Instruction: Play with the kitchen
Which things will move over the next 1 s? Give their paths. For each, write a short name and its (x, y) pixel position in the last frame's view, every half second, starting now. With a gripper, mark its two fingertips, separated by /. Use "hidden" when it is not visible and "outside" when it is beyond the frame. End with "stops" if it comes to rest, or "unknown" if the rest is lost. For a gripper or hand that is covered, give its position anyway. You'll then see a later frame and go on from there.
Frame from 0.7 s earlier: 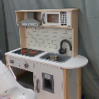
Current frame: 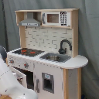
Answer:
white toy oven door: (18, 84) (20, 83) (21, 82)
white robot gripper: (21, 76)/(21, 79) (25, 74)/(25, 77) (27, 73)/(27, 75)

